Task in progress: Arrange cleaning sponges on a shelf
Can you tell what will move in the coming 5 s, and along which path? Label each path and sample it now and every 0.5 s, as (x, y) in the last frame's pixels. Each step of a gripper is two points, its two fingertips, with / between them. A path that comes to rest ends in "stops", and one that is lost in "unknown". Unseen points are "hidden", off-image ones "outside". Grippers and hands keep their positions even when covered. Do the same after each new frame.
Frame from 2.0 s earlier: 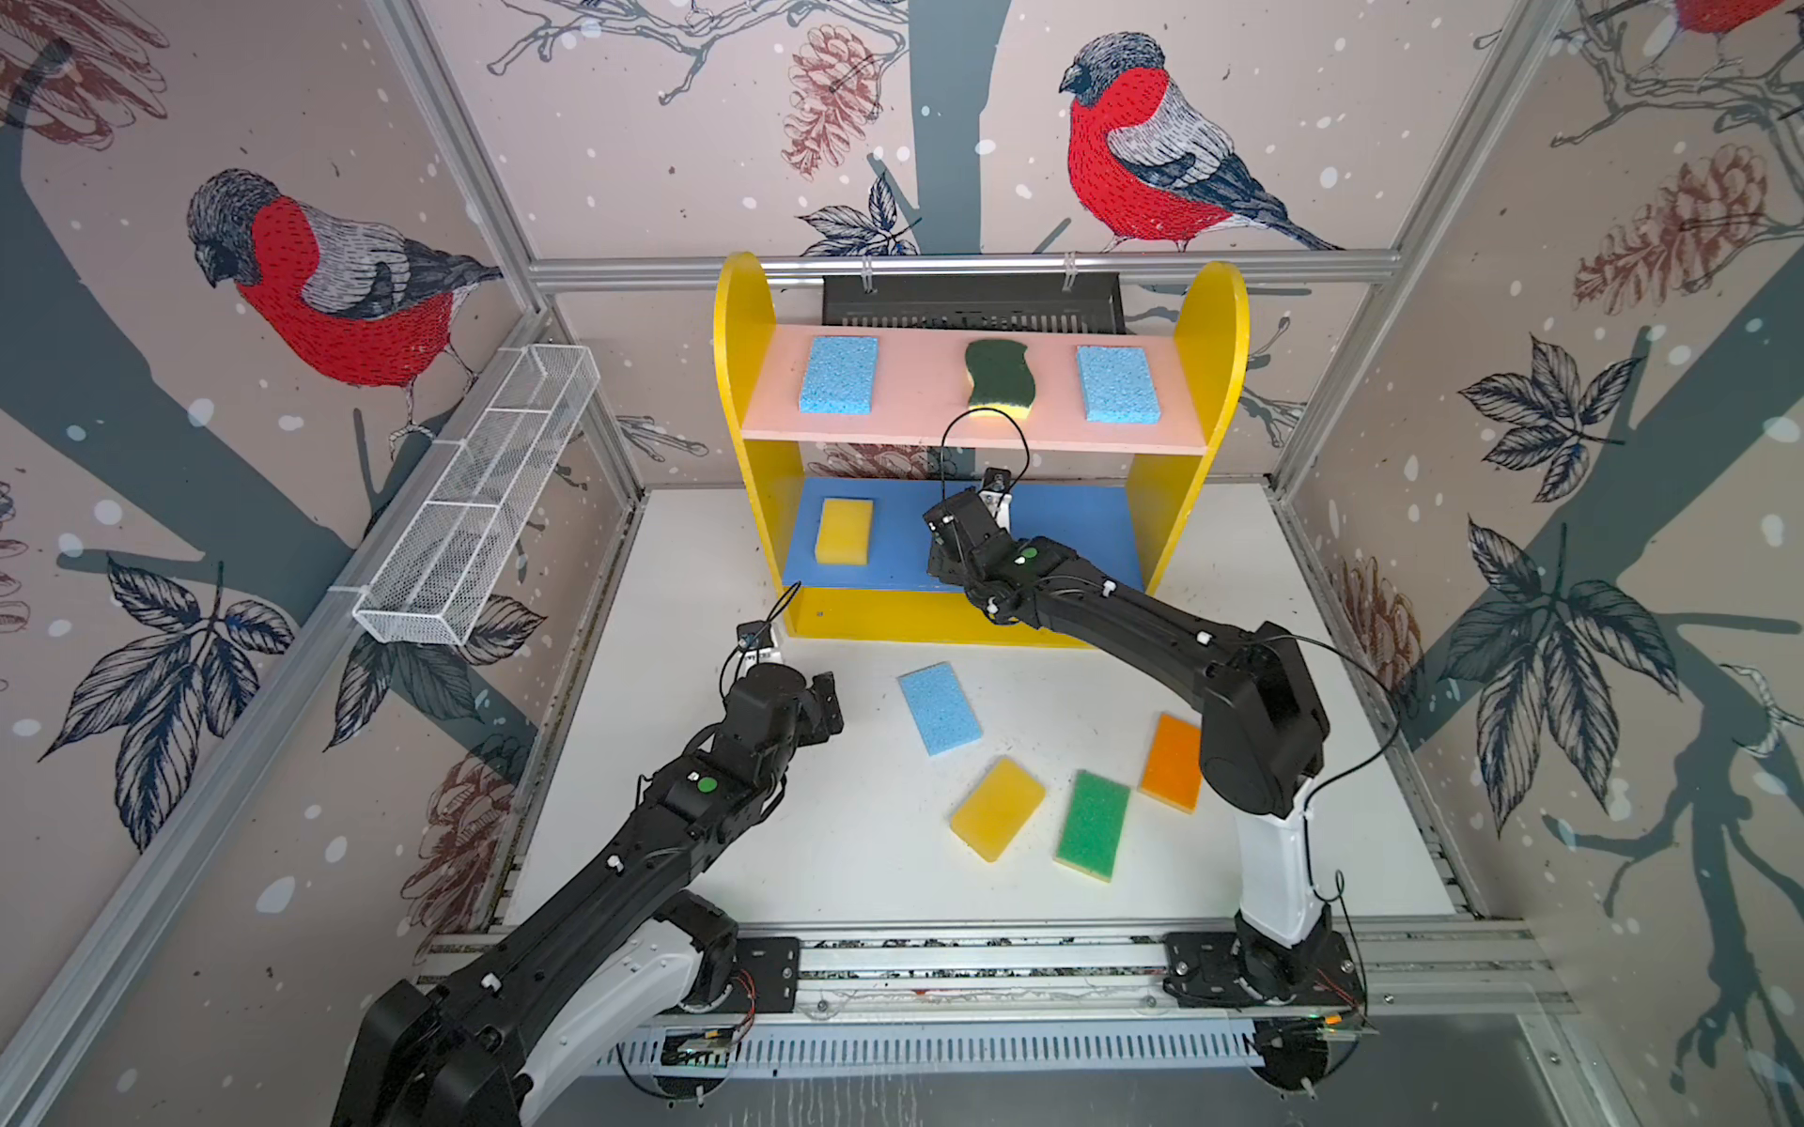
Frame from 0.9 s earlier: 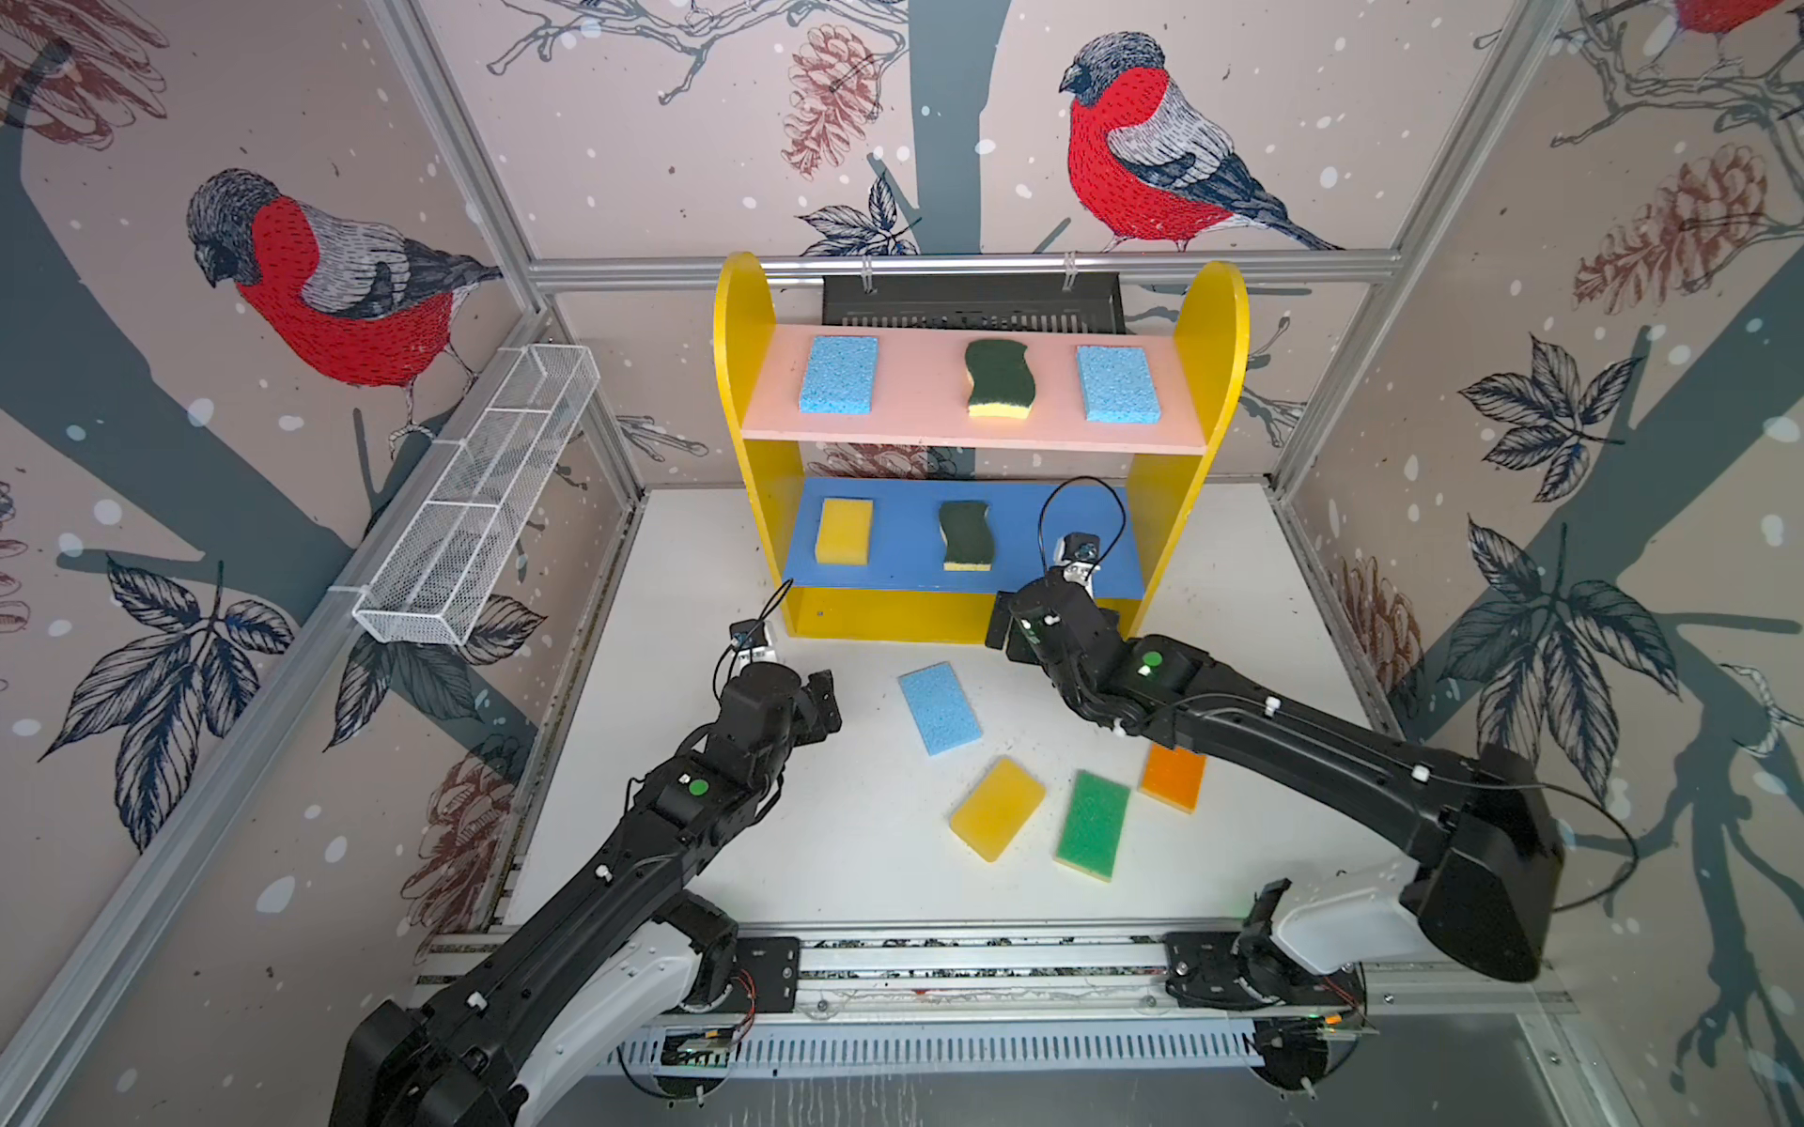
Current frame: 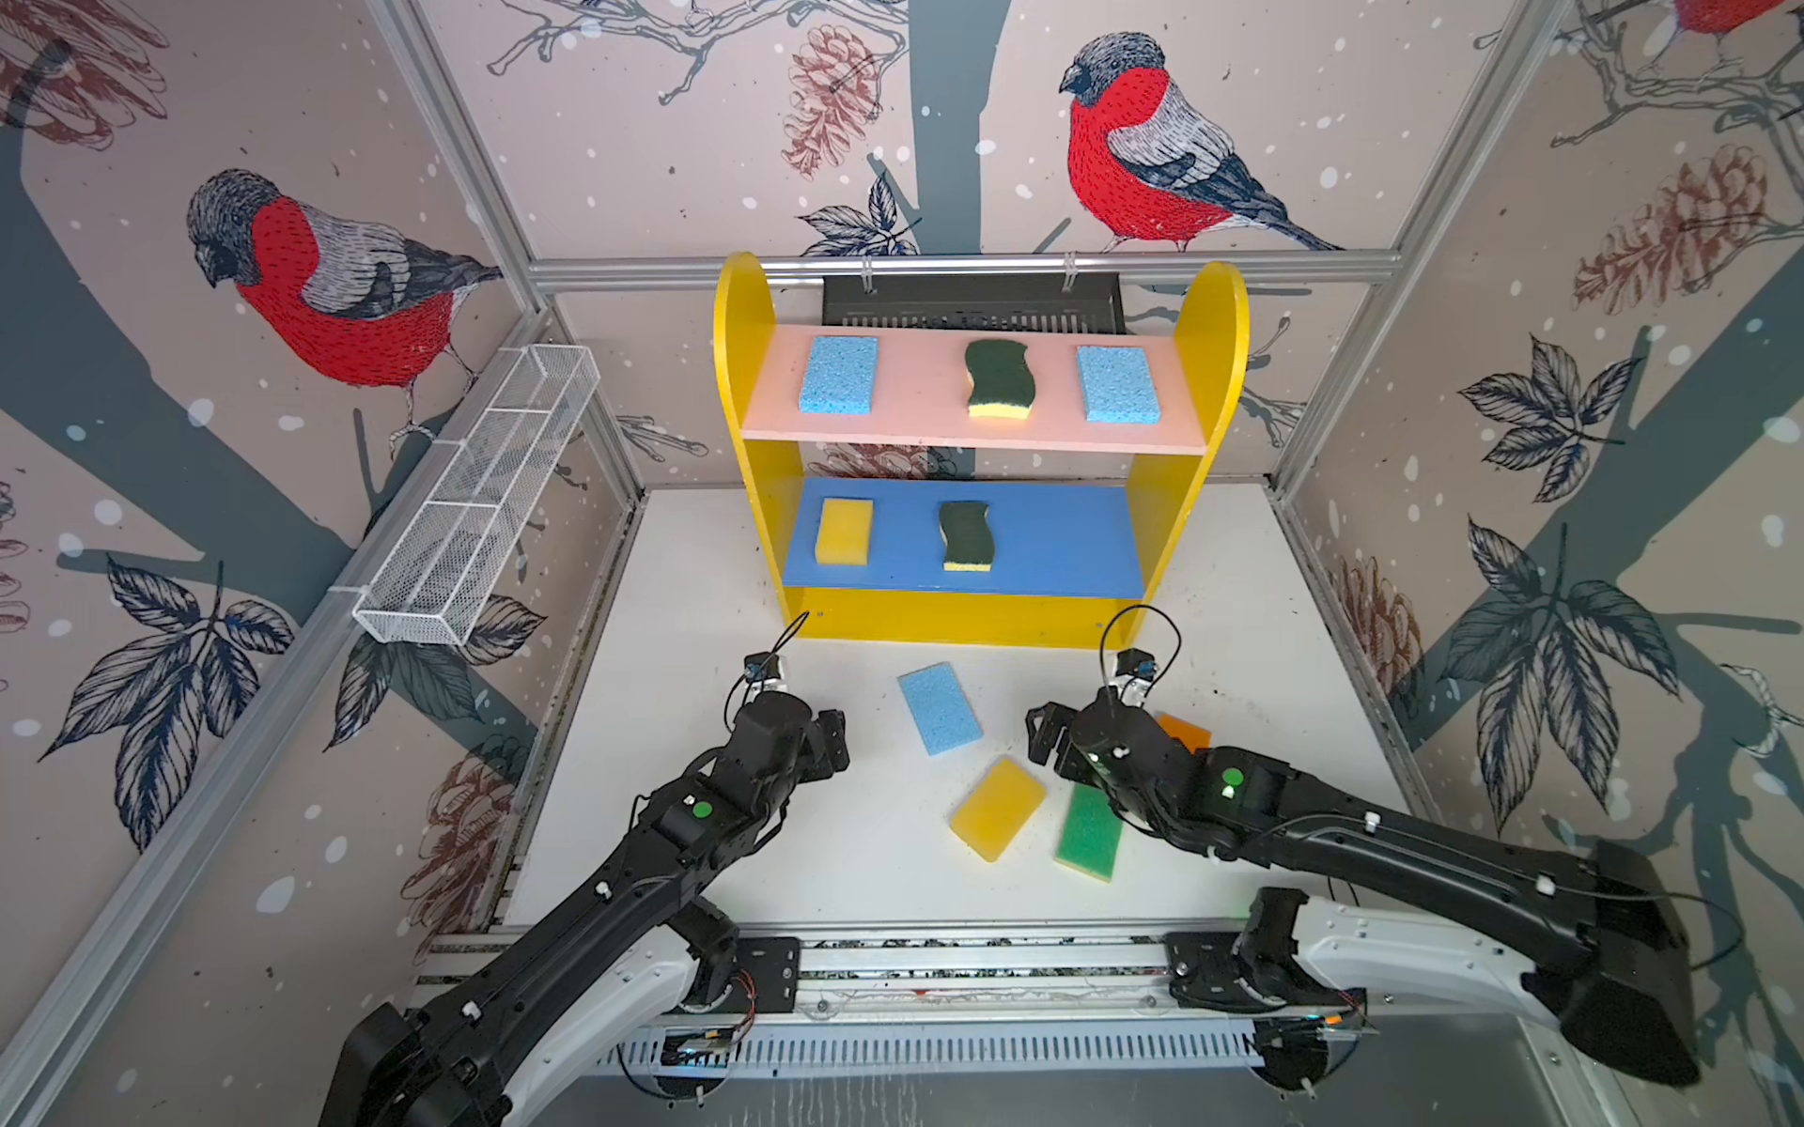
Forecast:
robot's right gripper: (1029, 714)/(1095, 735) (994, 754)/(1060, 788) (945, 775)/(1013, 813) (944, 808)/(1013, 849) (950, 808)/(1017, 853) (953, 811)/(1019, 855) (963, 821)/(1028, 862) (977, 826)/(1042, 858) (987, 822)/(1048, 847) stops

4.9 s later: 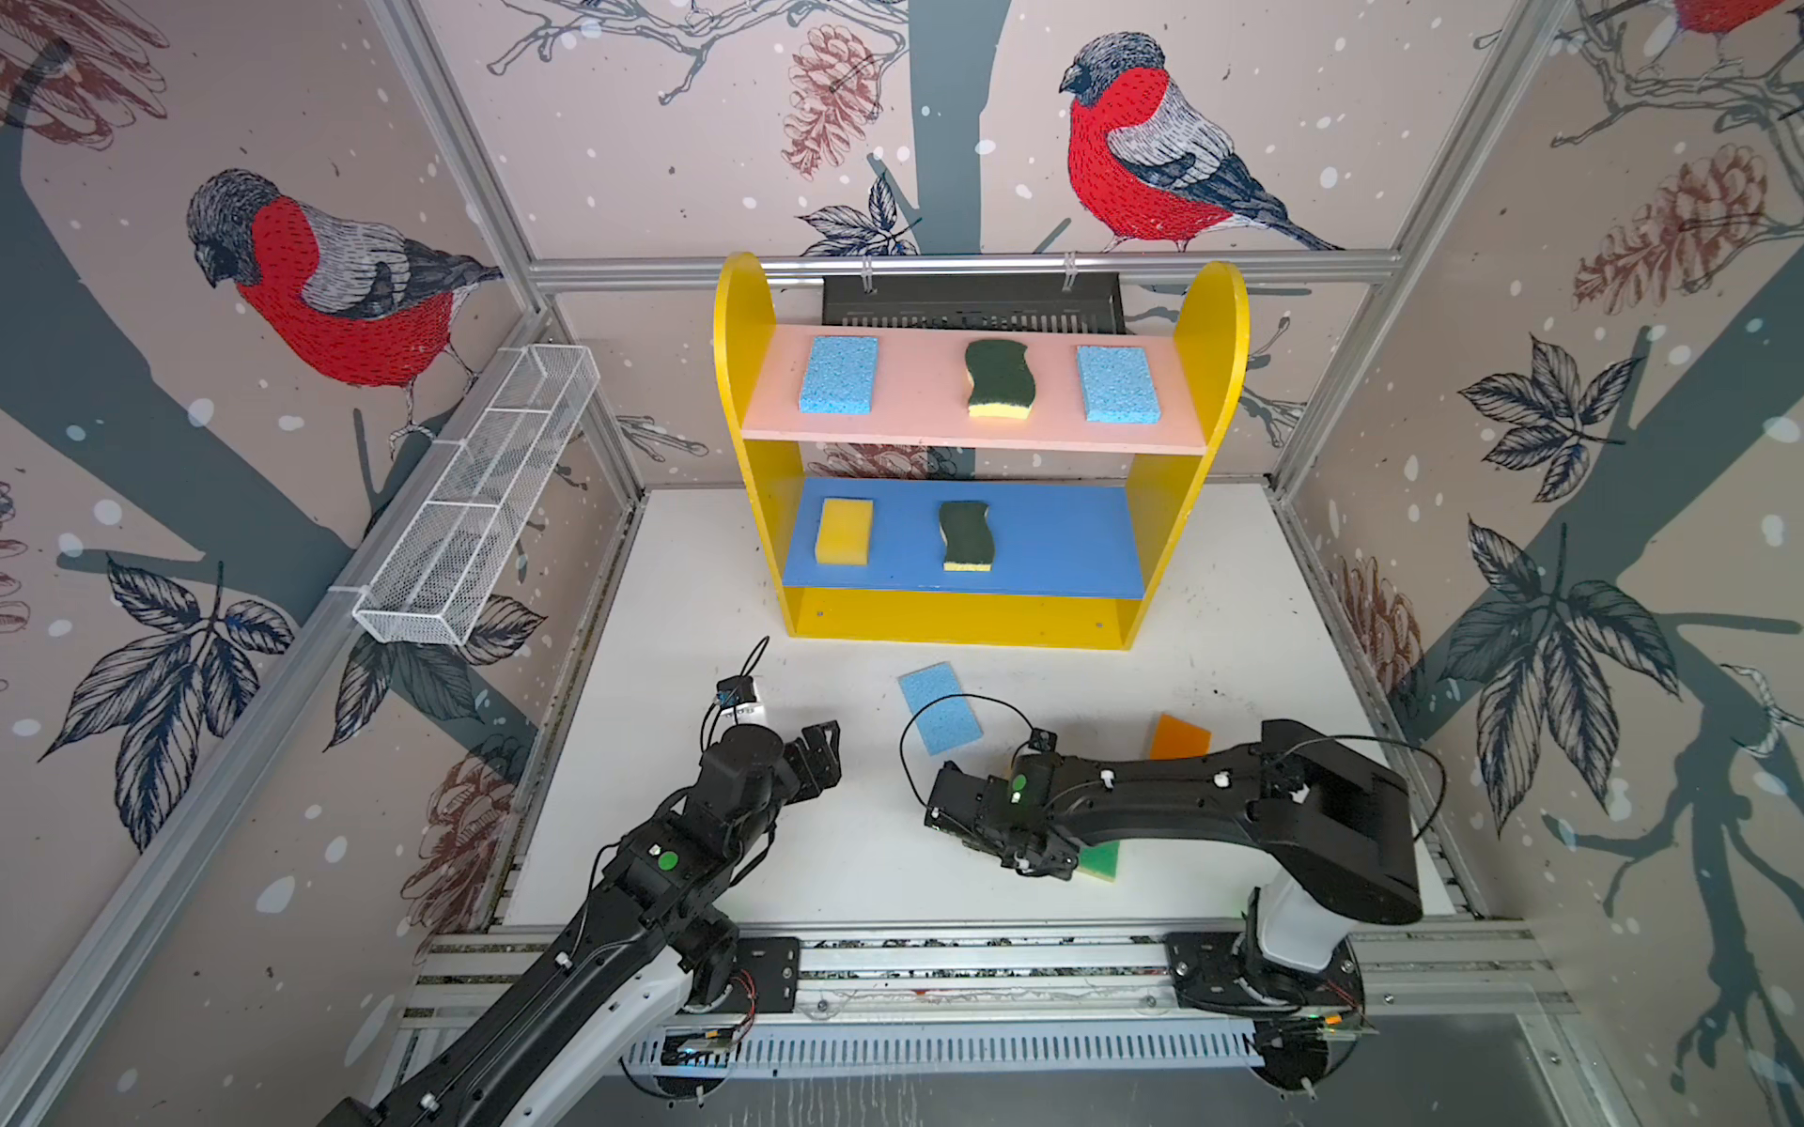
yellow rectangular sponge: hidden hidden hidden (995, 809) (995, 809) (995, 809) hidden hidden hidden (1077, 566) (1078, 551)
robot's right gripper: (987, 824)/(1049, 844) (994, 819)/(1052, 837) (991, 821)/(1049, 837) (990, 824)/(1049, 839) (1000, 825)/(1049, 838) (995, 813)/(1042, 822) (1025, 748)/(1073, 756) (1047, 681)/(1095, 684) (1049, 640)/(1094, 641) (1054, 609)/(1098, 609) (1062, 586)/(1105, 584)

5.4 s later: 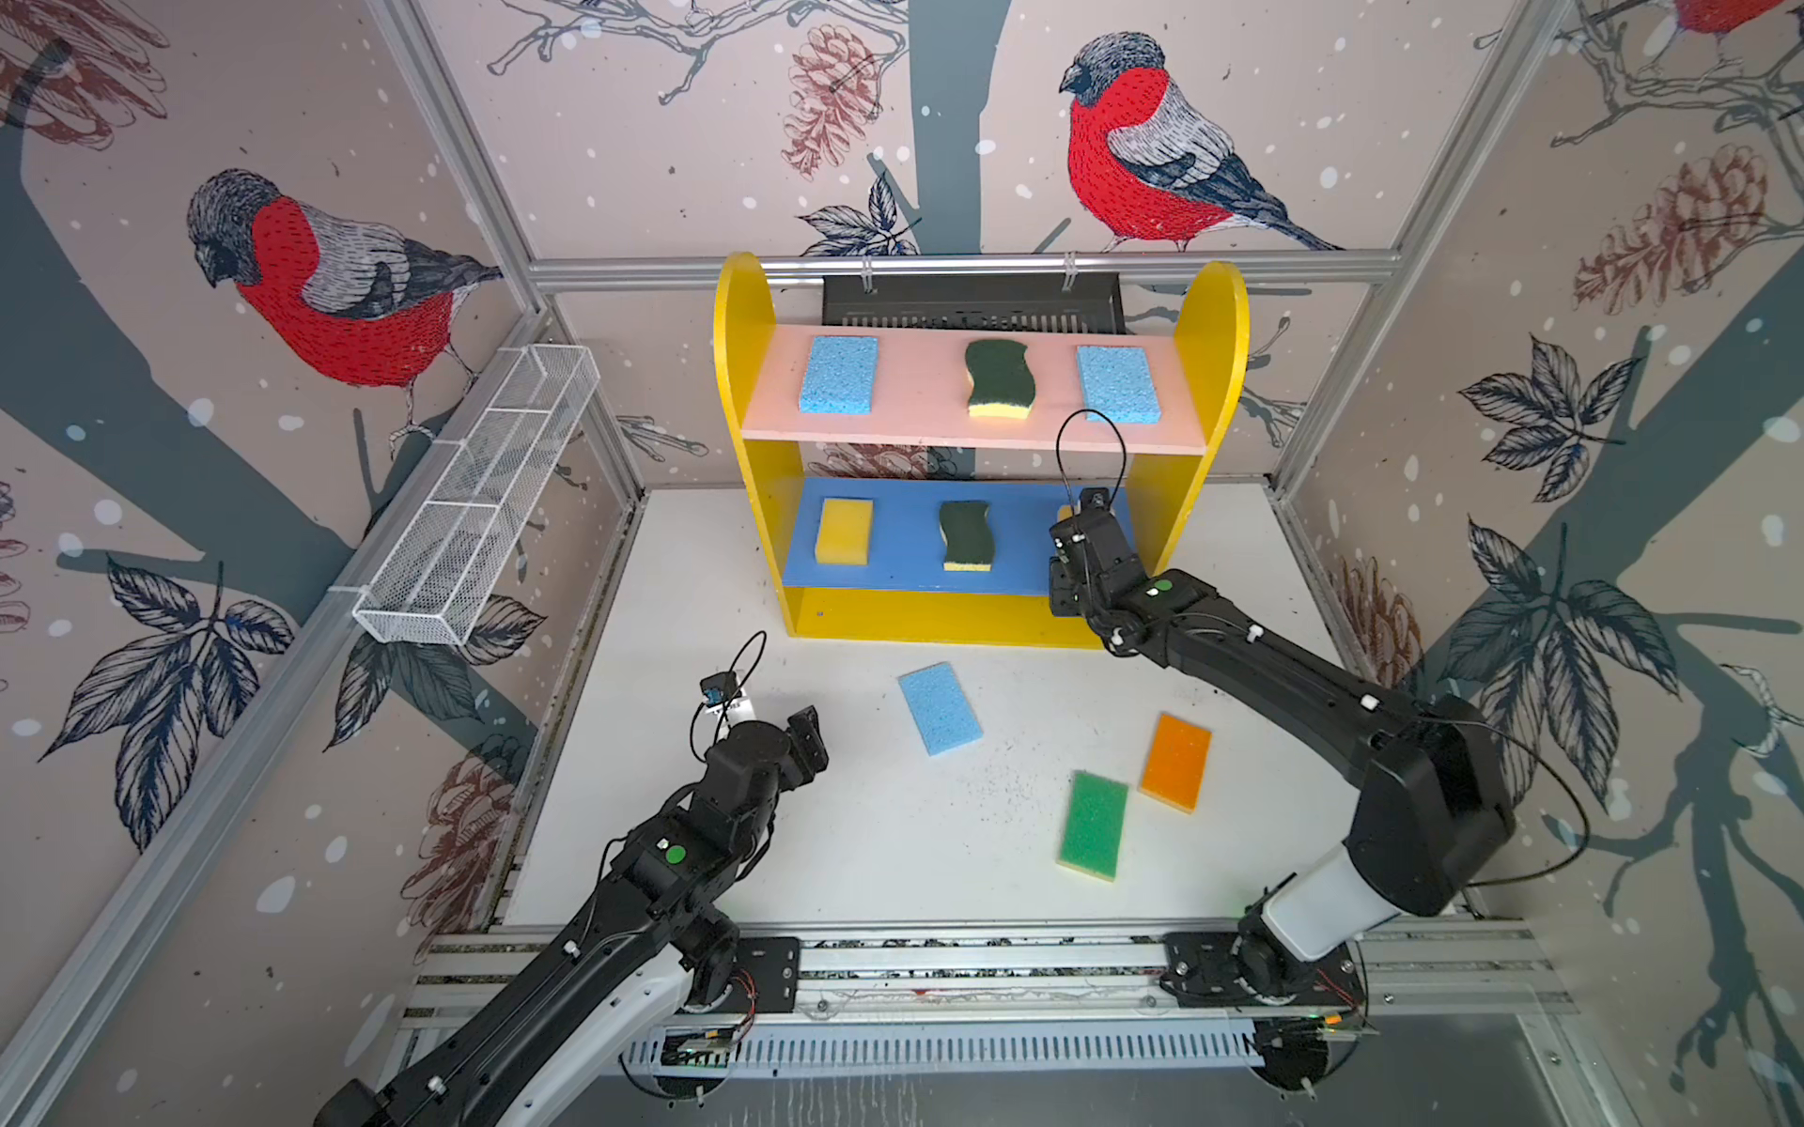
robot's right gripper: (1058, 571)/(1101, 570) (1061, 560)/(1103, 560) (1069, 558)/(1110, 559) (1065, 552)/(1105, 552) (1064, 547)/(1106, 547) (1057, 548)/(1100, 547) (1055, 548)/(1104, 547) (1054, 541)/(1108, 540) (1052, 538)/(1112, 537) (1032, 562)/(1104, 557) (1076, 603)/(1153, 608)

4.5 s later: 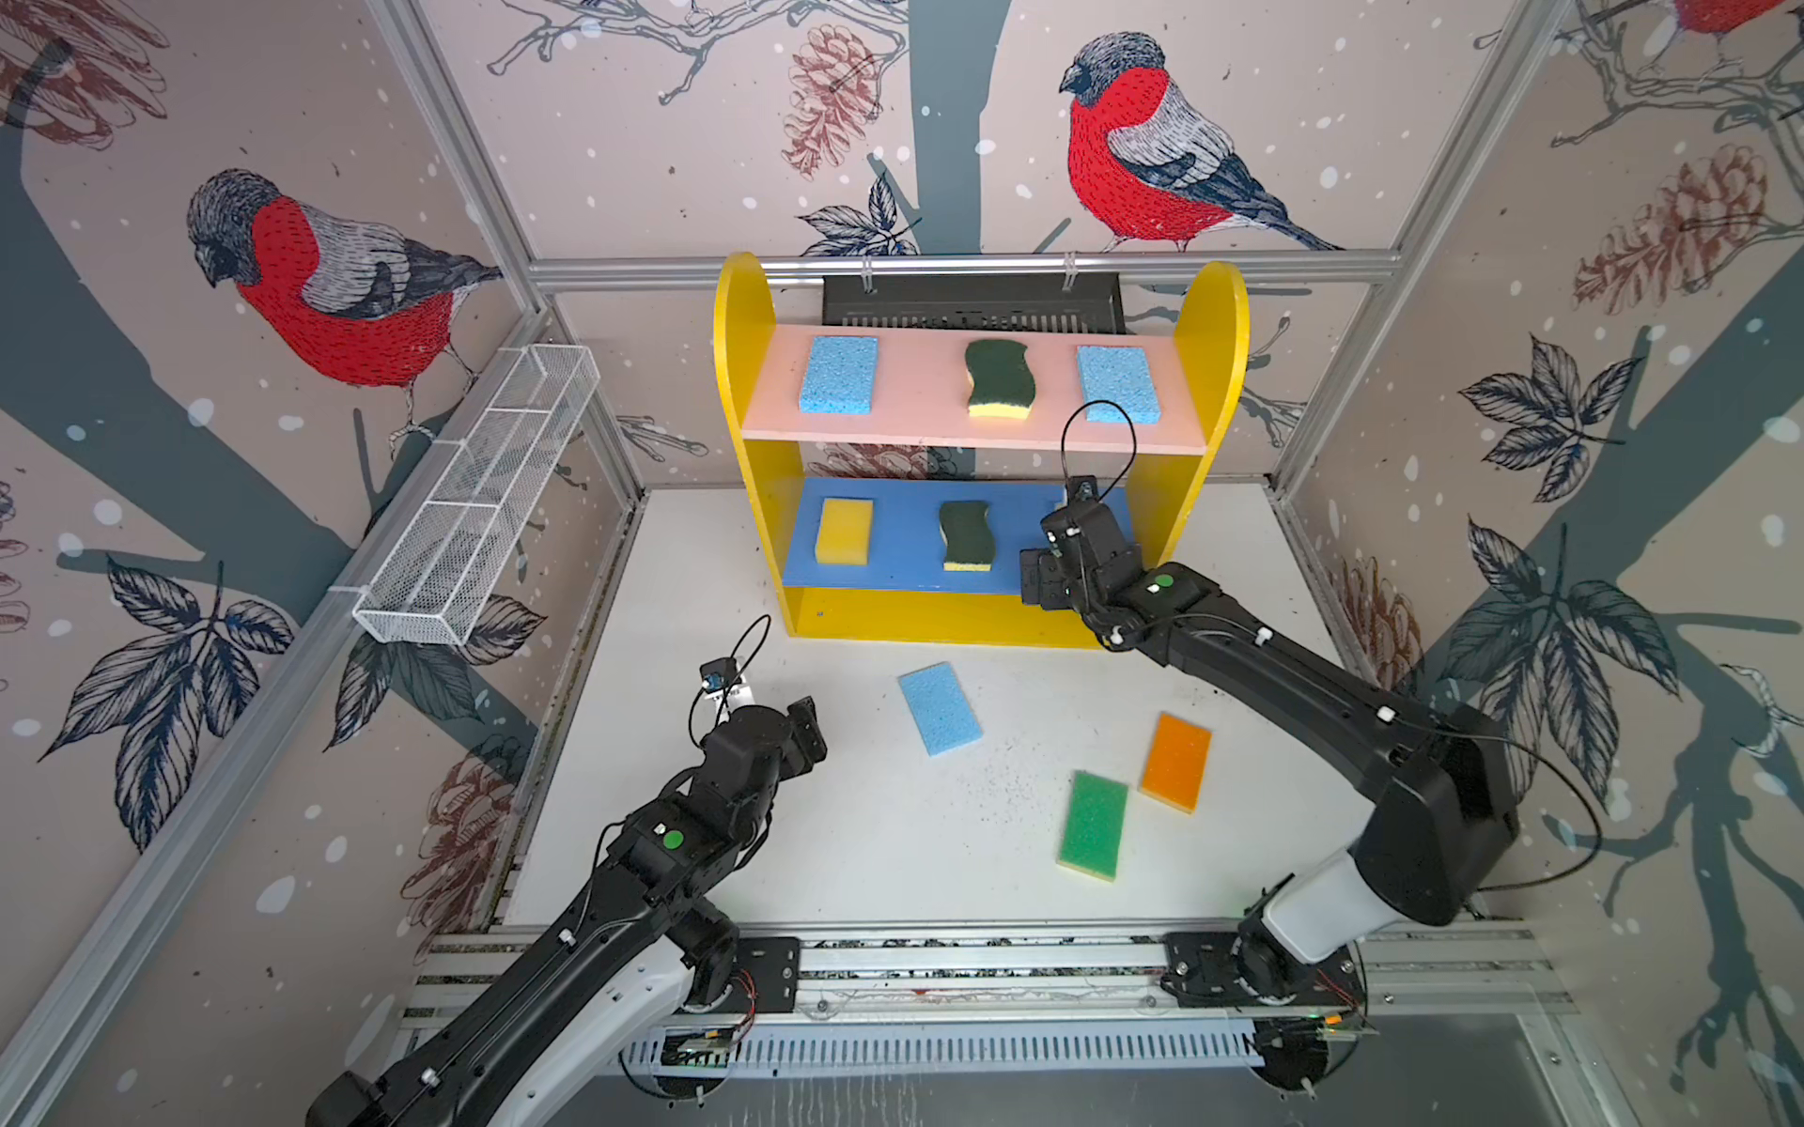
robot's left gripper: (754, 720)/(811, 701) (769, 743)/(826, 726) (817, 747)/(877, 736) (877, 738)/(938, 726) (919, 739)/(981, 727) (921, 742)/(983, 730) (920, 742)/(980, 730) (919, 736)/(977, 725) (918, 735)/(971, 725) (905, 737)/(954, 735) (900, 745)/(948, 753)
robot's right gripper: (1032, 562)/(1104, 557) (1076, 603)/(1153, 608) (1112, 637)/(1186, 651) (1122, 649)/(1195, 665) (1133, 646)/(1206, 665) stops

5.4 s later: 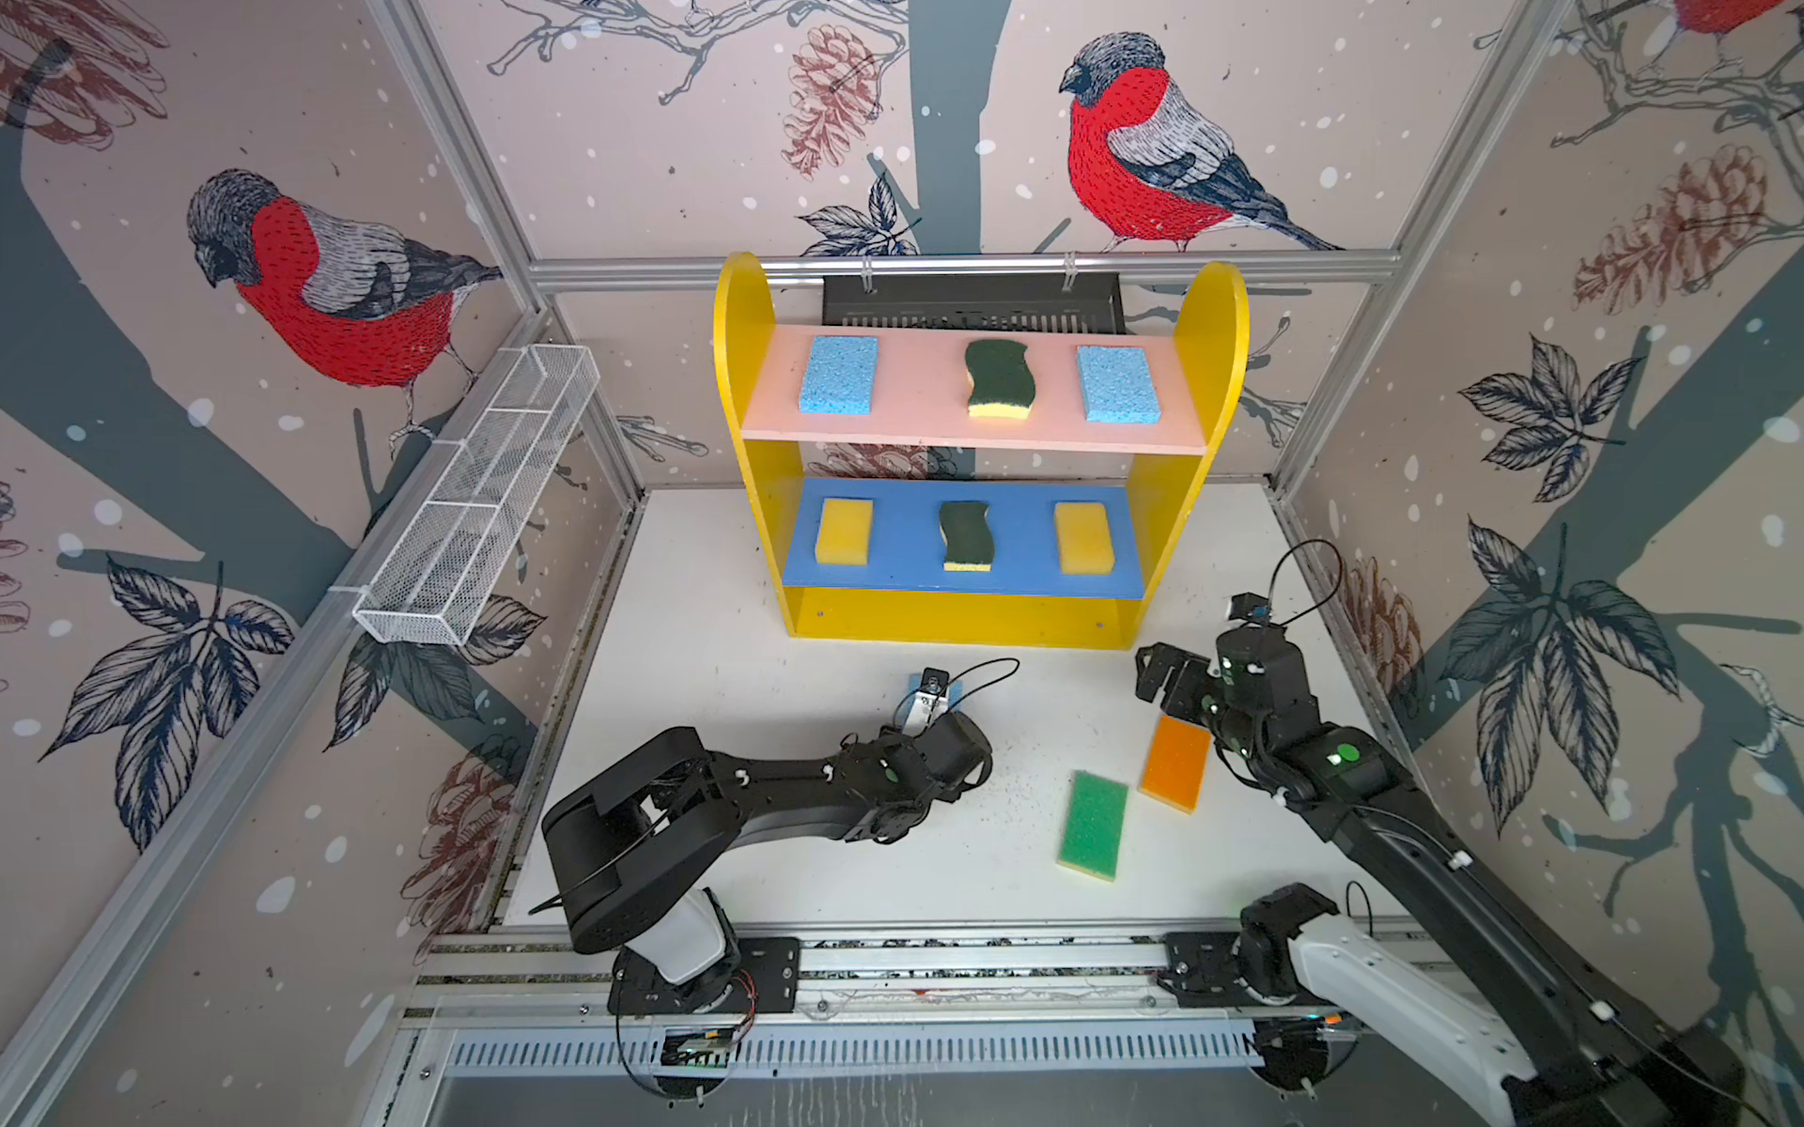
smooth light blue sponge: (930, 713) (937, 674) (941, 638) (947, 621) (952, 611) hidden hidden hidden hidden hidden hidden
robot's left gripper: (907, 736)/(953, 747) (913, 695)/(961, 703) (923, 664)/(969, 673) (930, 644)/(975, 651) (932, 629)/(976, 636) (934, 619)/(978, 625) stops

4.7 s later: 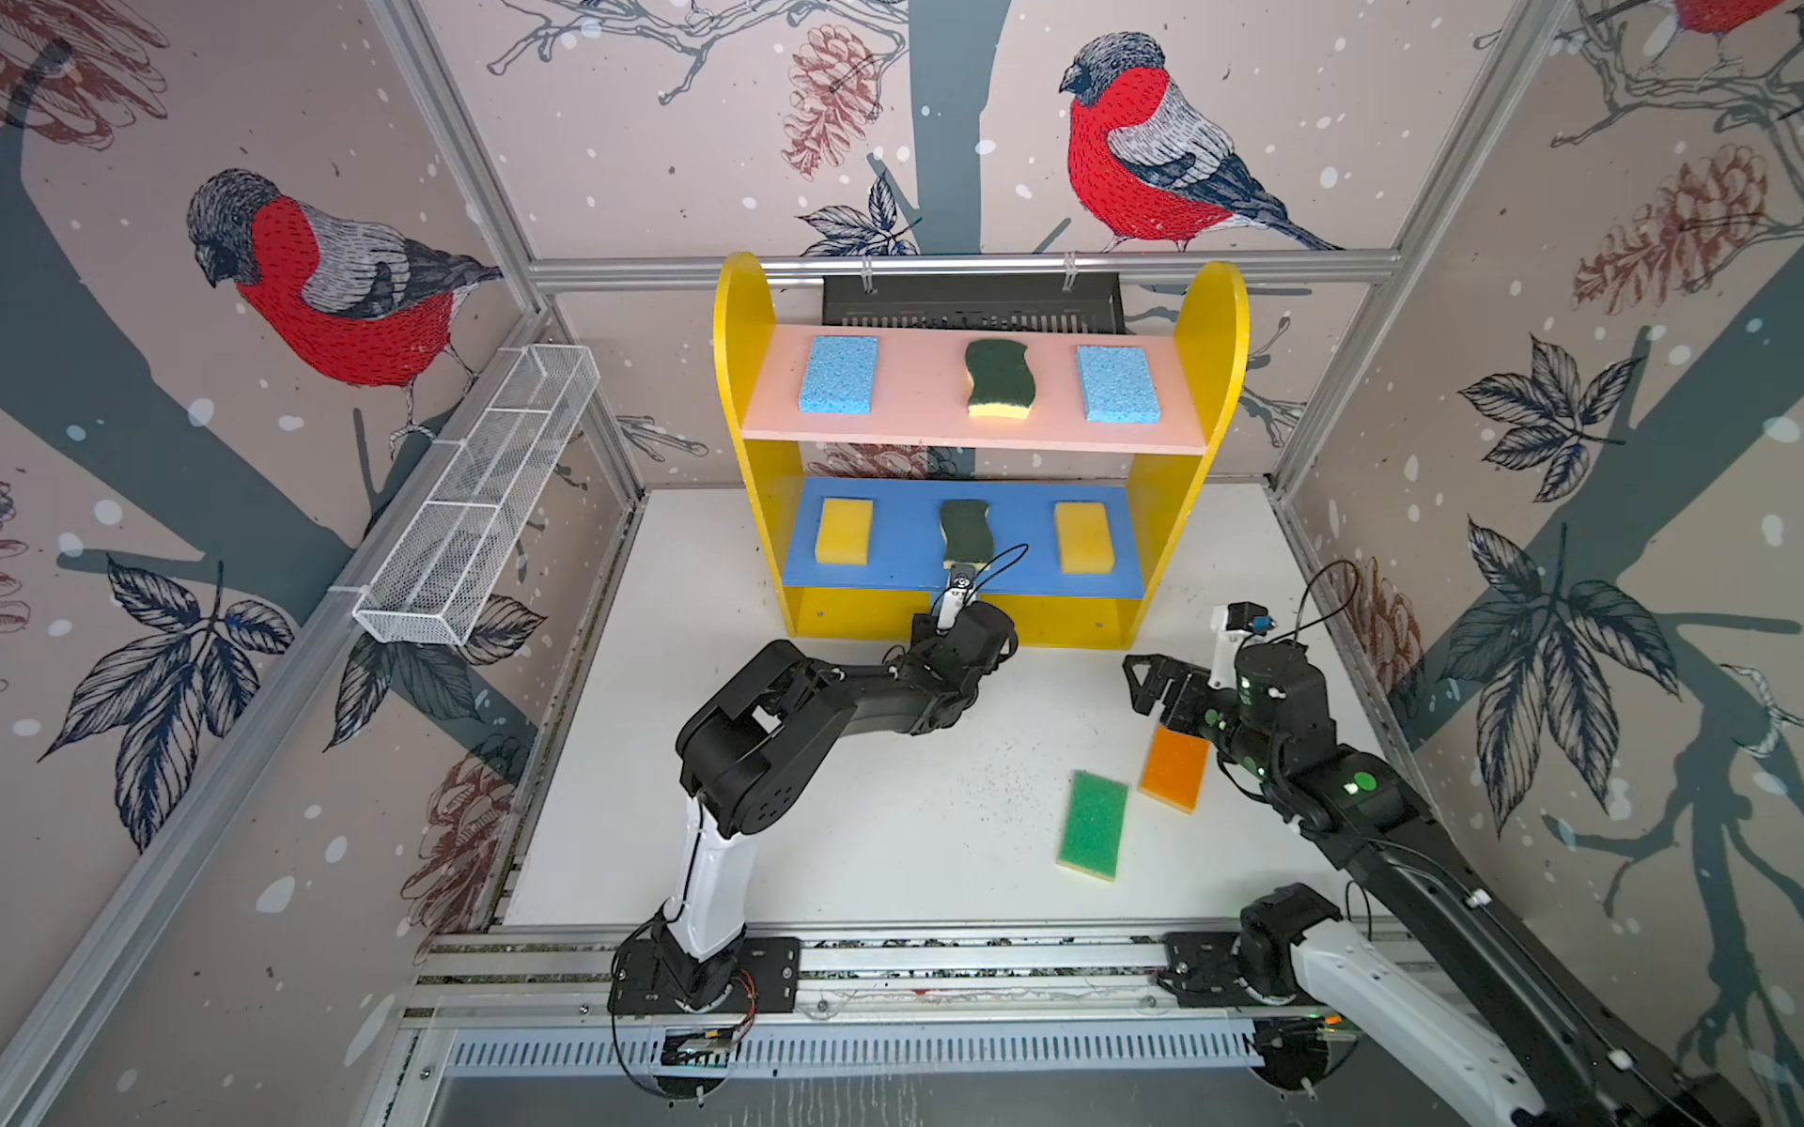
robot's left gripper: (934, 615)/(983, 620) (923, 621)/(976, 627) (863, 637)/(921, 639) (807, 650)/(869, 647) (782, 661)/(843, 655) (783, 662)/(842, 654) (787, 663)/(845, 654) (785, 669)/(842, 657) stops
robot's right gripper: (1126, 660)/(1189, 678) (1104, 679)/(1157, 694) (1025, 702)/(1067, 710) (986, 693)/(1000, 698) (952, 685)/(953, 686) (957, 675)/(958, 676) (953, 660)/(954, 661) stops

